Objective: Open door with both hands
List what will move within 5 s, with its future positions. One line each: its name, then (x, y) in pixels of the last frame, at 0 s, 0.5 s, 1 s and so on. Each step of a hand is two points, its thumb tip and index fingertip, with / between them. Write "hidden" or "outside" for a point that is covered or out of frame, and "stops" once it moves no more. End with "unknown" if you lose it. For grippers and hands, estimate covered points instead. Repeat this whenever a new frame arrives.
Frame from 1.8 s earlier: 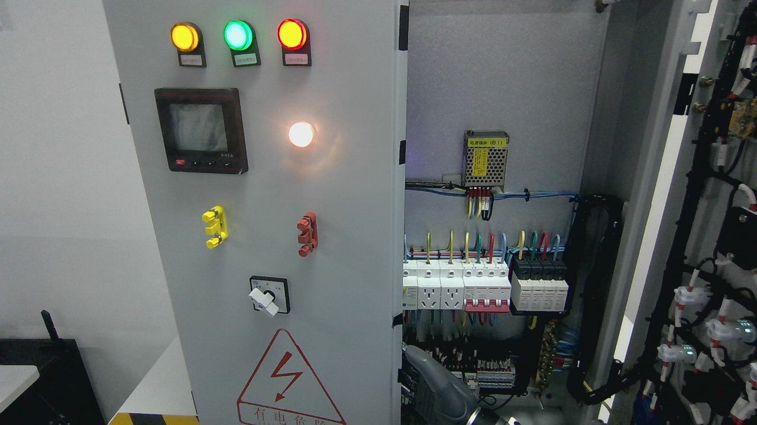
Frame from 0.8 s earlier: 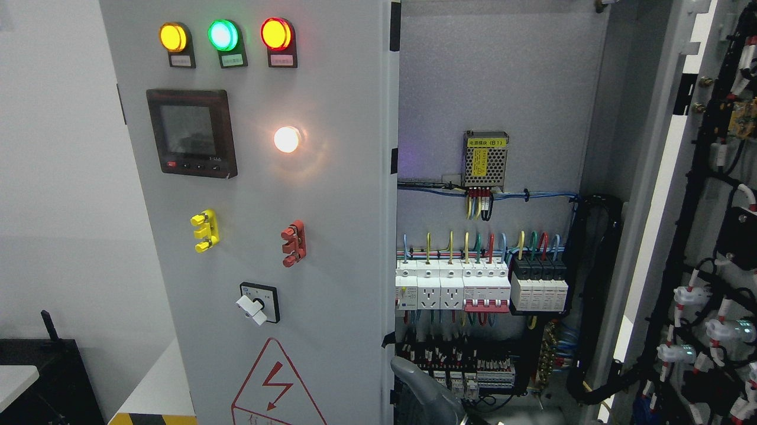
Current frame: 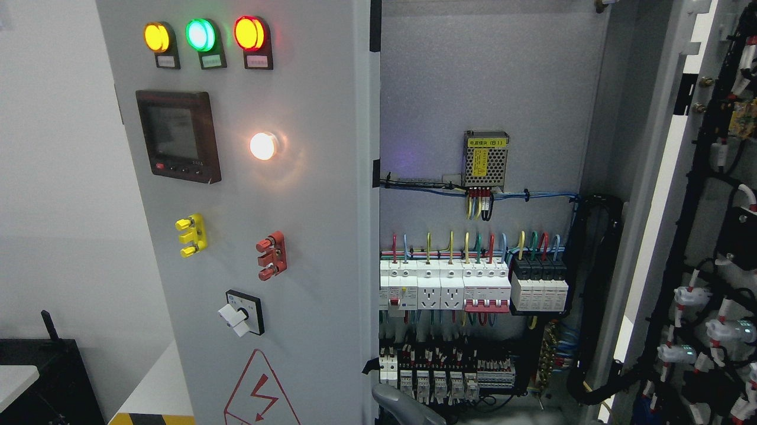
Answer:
grey cabinet door with indicator lights and meter: (252, 203) (242, 203) (226, 203) (209, 203) (193, 205) (177, 206) (159, 207) (140, 207) (121, 207) (104, 207) (90, 207)
right robot hand: (376, 390)/(364, 420) (368, 405)/(352, 424) (360, 417)/(341, 424) outside outside outside outside outside outside outside outside

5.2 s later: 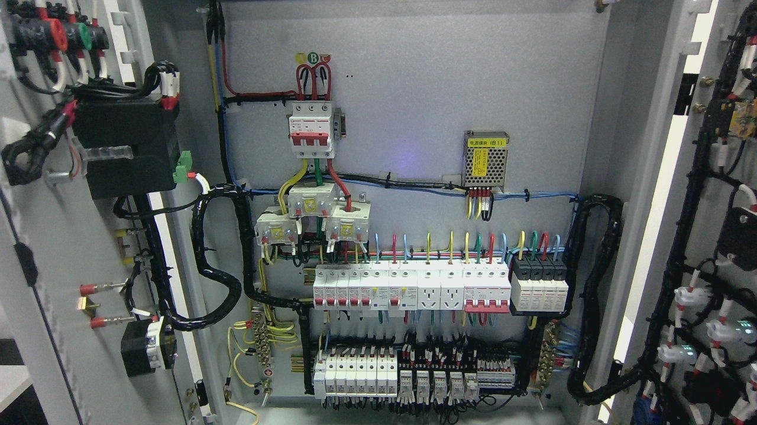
right robot hand: outside outside outside outside outside outside outside (249, 424)/(220, 421) (315, 424)/(281, 415) (375, 424)/(346, 417) (434, 424)/(412, 420)

